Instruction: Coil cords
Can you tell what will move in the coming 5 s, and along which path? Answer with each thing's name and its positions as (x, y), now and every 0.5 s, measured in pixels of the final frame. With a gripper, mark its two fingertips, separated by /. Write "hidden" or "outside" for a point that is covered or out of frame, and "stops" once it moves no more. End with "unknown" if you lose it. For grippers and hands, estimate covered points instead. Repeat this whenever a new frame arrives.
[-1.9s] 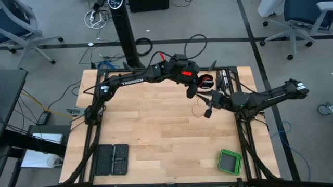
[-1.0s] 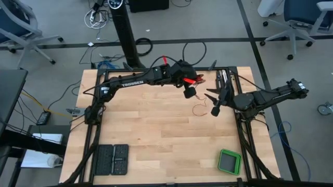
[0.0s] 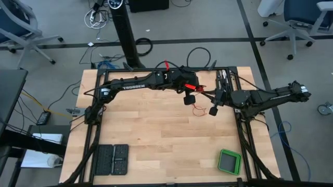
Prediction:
spool of red wire: (200, 89) (204, 91) (198, 97) (193, 100) (191, 102) (191, 102) (190, 99) (188, 98) (186, 97) (184, 95) (181, 94)
robot's left gripper: (198, 87)/(198, 87) (192, 85)/(192, 89) (174, 92)/(173, 97) (176, 94)/(176, 100) (184, 117)/(184, 123) (177, 103)/(178, 109) (174, 83)/(176, 88) (173, 81)/(175, 86) (173, 83)/(174, 87) (175, 88)/(176, 93) (175, 88)/(176, 92)
robot's right gripper: (202, 92)/(202, 92) (206, 92)/(206, 92) (203, 101)/(203, 101) (196, 103)/(196, 103) (195, 105)/(195, 105) (195, 106)/(195, 106) (194, 103)/(194, 103) (189, 103)/(189, 103) (190, 102)/(190, 102) (187, 99)/(187, 99) (183, 98)/(183, 98)

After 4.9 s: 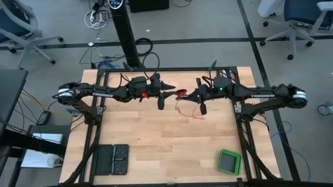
spool of red wire: (181, 95) (182, 90) (182, 89) (182, 90) (182, 88) (183, 88) (182, 87) (181, 81) (180, 77) stops
robot's left gripper: (175, 88)/(176, 92) (174, 90)/(175, 95) (175, 89)/(176, 94) (176, 85)/(177, 89) (176, 82)/(177, 87) (179, 80)/(180, 85) (182, 84)/(182, 84) (176, 74)/(176, 74) (177, 73)/(177, 73) stops
robot's right gripper: (184, 98)/(184, 98) (185, 94)/(185, 94) (185, 95)/(185, 95) (185, 94)/(185, 94) (185, 92)/(185, 92) (185, 93)/(185, 92) (185, 93)/(185, 93) (192, 88)/(192, 87) (184, 97)/(184, 96) (184, 99)/(184, 98) (188, 102)/(188, 101)

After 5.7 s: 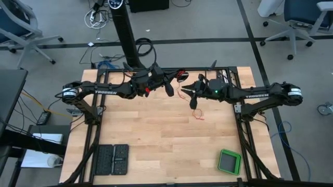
spool of red wire: (182, 75) (182, 76) (183, 74) (182, 73) (182, 80) (179, 89) (177, 84) (177, 84) (177, 78) (176, 72) (181, 95)
robot's left gripper: (178, 72)/(178, 72) (179, 72)/(179, 72) (179, 71)/(179, 71) (178, 69)/(178, 69) (178, 76)/(178, 76) (177, 85)/(177, 85) (175, 81)/(175, 81) (175, 80)/(175, 81) (175, 75)/(175, 75) (173, 69)/(173, 69) (179, 90)/(179, 91)
robot's right gripper: (181, 90)/(182, 88) (181, 95)/(182, 90) (181, 96)/(183, 92) (184, 92)/(184, 92) (198, 82)/(198, 82) (208, 71)/(208, 71) (188, 78)/(188, 78) (184, 72)/(184, 72) (176, 86)/(176, 86) (183, 94)/(183, 94) (193, 94)/(193, 94)

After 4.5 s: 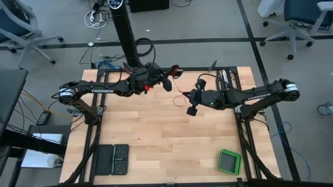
spool of red wire: (176, 72) (181, 95) (178, 94) (177, 88) (178, 86) (179, 83) (180, 85) (180, 89) (180, 91) stops
robot's left gripper: (173, 69)/(173, 69) (179, 90)/(179, 91) (175, 91)/(175, 91) (175, 86)/(175, 86) (176, 83)/(176, 83) (177, 80)/(177, 80) (179, 85)/(179, 85) (179, 87)/(179, 87) (175, 91)/(175, 91) stops
robot's right gripper: (183, 94)/(183, 94) (193, 94)/(193, 94) (196, 93)/(196, 93) (194, 93)/(195, 91) (195, 100)/(196, 97) (196, 104)/(197, 101) (191, 105)/(192, 102) (192, 110)/(193, 107) (199, 113)/(200, 110) (194, 111)/(195, 108) (194, 112)/(195, 109)

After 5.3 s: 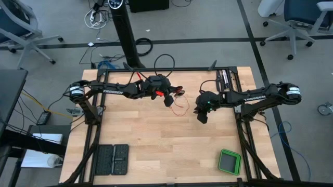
spool of red wire: (178, 91) (178, 91) (179, 91) (180, 92) (180, 92) (178, 98) (181, 101) (181, 100) (182, 102) (184, 104) (187, 105)
robot's left gripper: (176, 89)/(176, 89) (176, 89)/(176, 89) (177, 88)/(177, 88) (177, 90)/(177, 90) (177, 90)/(177, 90) (177, 95)/(177, 95) (179, 97)/(179, 97) (178, 96)/(178, 96) (180, 96)/(180, 96) (182, 99)/(182, 99) (184, 100)/(184, 100)
robot's right gripper: (194, 112)/(195, 110) (193, 112)/(194, 110) (193, 112)/(194, 110) (193, 114)/(194, 112) (193, 113)/(193, 111) (189, 113)/(190, 110) (189, 117)/(189, 114) (186, 115)/(187, 113) (185, 116)/(185, 113) (183, 115)/(183, 110) (179, 116)/(179, 112)

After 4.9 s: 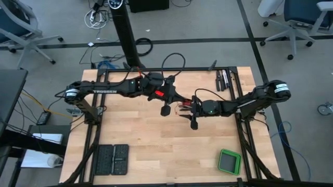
spool of red wire: (187, 104) (188, 104) (189, 103) (191, 102) (190, 103) (186, 103) (171, 99) (166, 103) (174, 98) (181, 93) (186, 89)
robot's left gripper: (184, 100)/(184, 100) (186, 100)/(186, 100) (187, 99)/(187, 99) (188, 98)/(188, 98) (187, 98)/(187, 98) (184, 101)/(184, 101) (172, 96)/(172, 96) (169, 102)/(169, 102) (182, 98)/(182, 98) (181, 95)/(181, 95) (186, 84)/(186, 85)
robot's right gripper: (180, 115)/(180, 111) (178, 115)/(178, 111) (178, 113)/(178, 109) (178, 111)/(178, 110) (192, 107)/(192, 107) (201, 100)/(201, 100) (202, 91)/(202, 91) (201, 89)/(201, 89) (191, 91)/(191, 91) (187, 99)/(187, 99) (183, 104)/(183, 104)

